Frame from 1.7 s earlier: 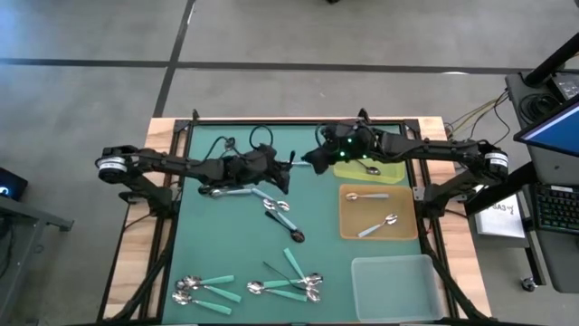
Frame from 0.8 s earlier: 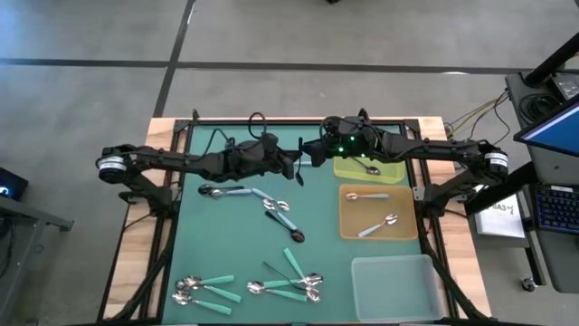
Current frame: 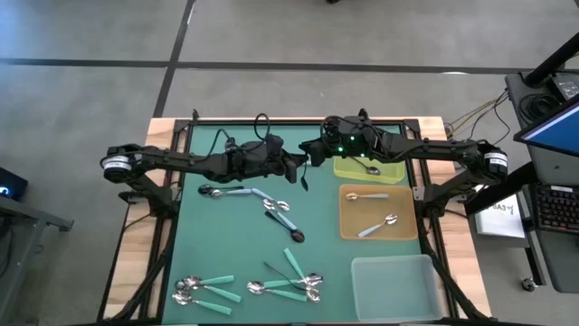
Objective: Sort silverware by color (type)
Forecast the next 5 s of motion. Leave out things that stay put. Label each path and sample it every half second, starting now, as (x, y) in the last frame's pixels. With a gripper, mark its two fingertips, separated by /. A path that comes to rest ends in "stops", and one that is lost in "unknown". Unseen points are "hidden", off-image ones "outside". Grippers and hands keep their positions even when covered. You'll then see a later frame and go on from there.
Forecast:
black spoon: (305, 167) (305, 166) (305, 166) (306, 166) (319, 160) (360, 146) (364, 152) stops
spoon with light blue handle: (271, 199) (271, 199) (271, 199) (271, 199) (271, 199) (271, 199) (271, 199) (271, 199) (271, 197) (272, 191) (282, 173)
robot's left gripper: (307, 156)/(307, 156) (309, 154)/(309, 154) (307, 156)/(308, 156) (307, 156)/(307, 156) (309, 165)/(311, 167) (309, 170)/(311, 173) (268, 201)/(271, 204) (261, 191)/(262, 196) (262, 188)/(262, 194) (260, 194)/(260, 195) (268, 185)/(269, 186)
robot's right gripper: (299, 146)/(302, 144) (301, 148)/(303, 146) (301, 151)/(303, 150) (304, 151)/(304, 151) (313, 144)/(313, 144) (361, 137)/(361, 137) (362, 144)/(364, 142) (360, 146)/(365, 140) (360, 146)/(365, 141) (359, 145)/(364, 141) (349, 151)/(353, 148)

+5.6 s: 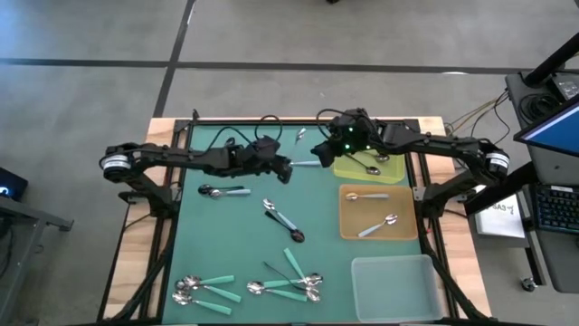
spoon with light blue handle: (296, 148) (299, 142) (303, 136) (305, 132) (312, 132) (339, 160) (359, 196) (369, 214) (369, 219) stops
spoon with light blue handle: (230, 192) (230, 192) (230, 192) (230, 192) (230, 192) (230, 192) (230, 192) (230, 192) (230, 192) (230, 195) (246, 189)
robot's left gripper: (289, 159)/(290, 159) (298, 151)/(299, 151) (302, 150)/(303, 151) (304, 147)/(305, 147) (304, 148)/(307, 150) (300, 160)/(304, 163) (281, 175)/(285, 179) (231, 183)/(235, 188) (228, 191)/(230, 197) (229, 195)/(230, 200) (240, 198)/(240, 198)
robot's right gripper: (310, 151)/(314, 148) (303, 147)/(308, 143) (300, 141)/(305, 137) (302, 139)/(304, 137) (305, 138)/(305, 138) (338, 170)/(338, 170) (361, 201)/(361, 201) (373, 214)/(376, 210) (369, 214)/(374, 207) stops

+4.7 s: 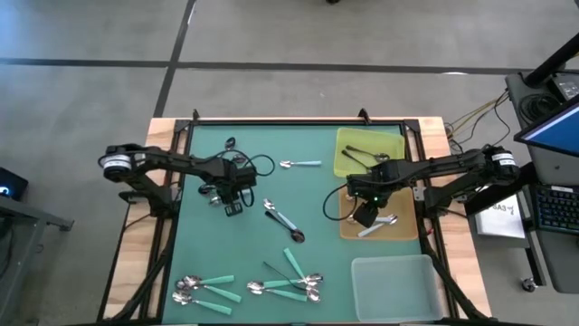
spoon with light blue handle: (230, 196) (256, 184) (279, 174) (294, 169) (299, 169) (305, 169) (321, 178) (345, 193) (370, 207) stops
robot's left gripper: (230, 199)/(230, 200) (261, 189)/(261, 189) (288, 161)/(288, 161) (300, 167)/(300, 168) (310, 166)/(310, 166) (308, 166)/(309, 167) (286, 212)/(288, 215) (225, 264)/(226, 271) (220, 270)/(221, 277) (214, 266)/(216, 273) (219, 276)/(220, 283)
robot's right gripper: (367, 214)/(372, 207) (351, 208)/(355, 202) (304, 167)/(308, 163) (301, 162)/(306, 157) (303, 159)/(307, 156) (306, 154)/(306, 154) (315, 175)/(315, 174) (341, 211)/(341, 210) (360, 227)/(361, 226) (383, 205)/(384, 204) (380, 210)/(386, 203)

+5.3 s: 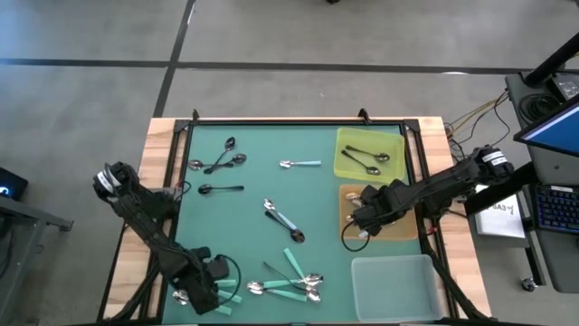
spoon with mint green handle: (208, 283) (208, 285) (210, 282) (235, 255) (271, 236) (280, 231) (287, 227) (291, 226) (302, 233) (352, 263) (396, 280)
spoon with mint green handle: (213, 290) (213, 293) (213, 293) (219, 278) (219, 278) (219, 278) (219, 278) (219, 278) (219, 278) hidden (219, 278)
robot's left gripper: (216, 281)/(217, 288) (216, 279)/(218, 286) (220, 275)/(220, 277) (244, 248)/(245, 249) (276, 227)/(276, 228) (286, 222)/(286, 222) (291, 220)/(291, 220) (292, 218)/(293, 218) (291, 230)/(294, 237) (263, 273)/(264, 280) (227, 303)/(229, 310)
robot's right gripper: (379, 211)/(385, 204) (377, 211)/(383, 204) (375, 215)/(381, 209) (324, 230)/(327, 227) (291, 224)/(292, 219) (289, 212)/(293, 205) (289, 209)/(292, 203) (289, 208)/(290, 206) (295, 211)/(296, 209) (334, 255)/(334, 253) (381, 265)/(382, 264)

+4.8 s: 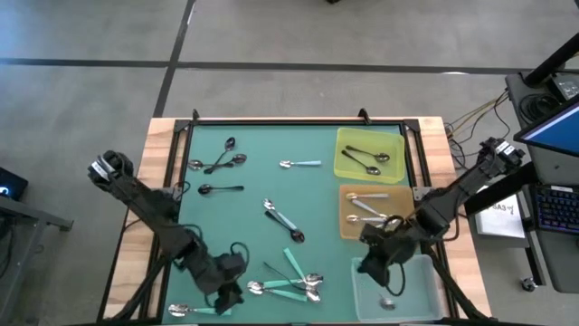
spoon with mint green handle: (382, 282) (404, 283) (392, 300) stops
spoon with mint green handle: hidden (219, 278) (219, 278) (219, 278) (218, 279) (216, 278) (252, 268) (288, 259) (316, 254) (319, 254) (321, 255)
robot's left gripper: (242, 295)/(243, 302) (218, 299)/(220, 306) (220, 298)/(218, 307) (219, 280)/(214, 288) (224, 278)/(219, 285) (222, 281)/(222, 283) (250, 269)/(250, 271) (294, 254)/(295, 255) (316, 247)/(317, 248) (319, 248)/(320, 249) (319, 248)/(324, 255)
robot's right gripper: (361, 271)/(361, 269) (391, 267)/(392, 265) (392, 273)/(396, 265) (391, 272)/(395, 265) (391, 272)/(395, 266) (388, 269)/(392, 263) (355, 254)/(359, 249) (327, 252)/(329, 246) (321, 246)/(324, 240) (318, 238)/(319, 234) (321, 237)/(321, 235)

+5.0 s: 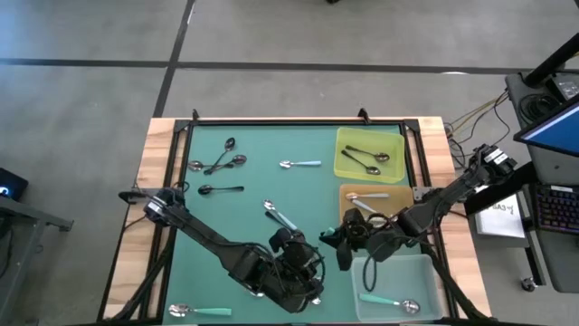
spoon with mint green handle: (321, 255) (354, 272) (387, 275) (394, 279) (394, 283) stops
spoon with mint green handle: (200, 311) (200, 311) (200, 311) hidden hidden hidden hidden hidden hidden (307, 273) (321, 266)
robot's left gripper: (319, 248)/(324, 255) (280, 253)/(284, 261) (241, 287)/(244, 295) (218, 316)/(221, 324) (211, 316)/(213, 324) (208, 305)/(210, 313) (211, 310)/(211, 312) (222, 299)/(223, 301) (264, 277)/(266, 278) (317, 263)/(318, 265) (329, 257)/(330, 258)
robot's right gripper: (321, 237)/(321, 235) (350, 261)/(350, 260) (380, 269)/(381, 268) (401, 259)/(402, 257) (398, 264)/(402, 257) (395, 269)/(399, 260) (391, 270)/(395, 263) (394, 272)/(397, 266) (366, 268)/(369, 262) (334, 268)/(335, 262) (327, 256)/(329, 248)

